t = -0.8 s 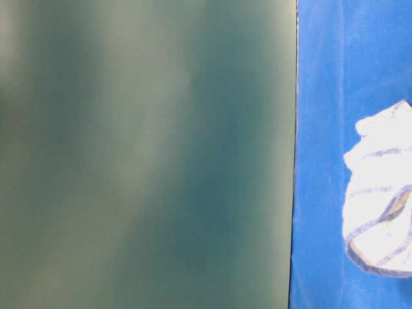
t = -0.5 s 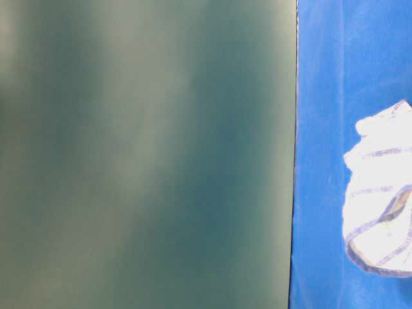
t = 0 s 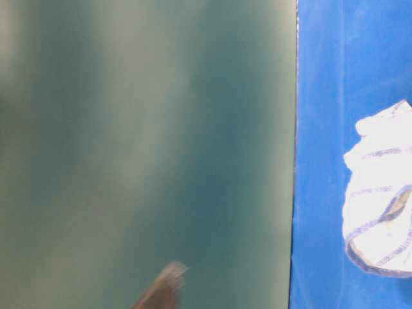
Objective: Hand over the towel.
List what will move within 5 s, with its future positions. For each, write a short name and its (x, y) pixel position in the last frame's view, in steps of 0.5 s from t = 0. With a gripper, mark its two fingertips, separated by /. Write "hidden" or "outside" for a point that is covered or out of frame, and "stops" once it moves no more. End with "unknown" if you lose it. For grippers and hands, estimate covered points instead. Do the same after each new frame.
white towel with blue stripes: (382, 192) (382, 192) (388, 187) (380, 177) (184, 126) (119, 140) (119, 140) (120, 145) (125, 164) (129, 160) (119, 128)
left gripper: (179, 265)/(173, 268) (365, 207)/(338, 206) (411, 203)/(381, 203) (390, 194)/(376, 197) (141, 166)/(135, 170) (70, 183)/(74, 189) (70, 183)/(73, 189) (69, 183)/(73, 189) (68, 183)/(73, 189) (67, 183)/(78, 192) (55, 230)/(76, 224)
right gripper: outside outside outside outside outside outside outside (122, 120)/(132, 110) (123, 162)/(131, 152) (130, 165)/(133, 158) (117, 135)/(120, 130)

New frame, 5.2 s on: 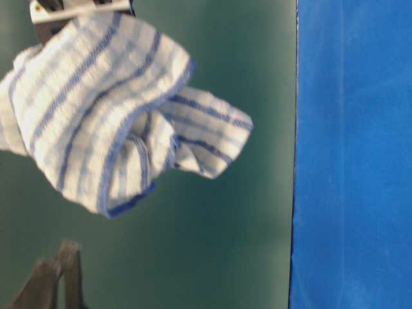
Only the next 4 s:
white towel with blue stripes: (113, 109) (178, 112) (351, 180) (372, 196) (373, 203) (385, 200) (391, 206) stops
left gripper: (48, 260)/(72, 243) (28, 303)/(57, 277) (39, 299)/(67, 273) (39, 299)/(67, 273) (39, 299)/(68, 273) (39, 298)/(68, 273) (41, 299)/(70, 274) outside outside
right gripper: (108, 117)/(112, 112) (169, 117)/(169, 112) (344, 196)/(334, 190) (394, 207)/(384, 201) (399, 177)/(367, 173) (173, 132)/(168, 128) (101, 99)/(107, 94) outside outside

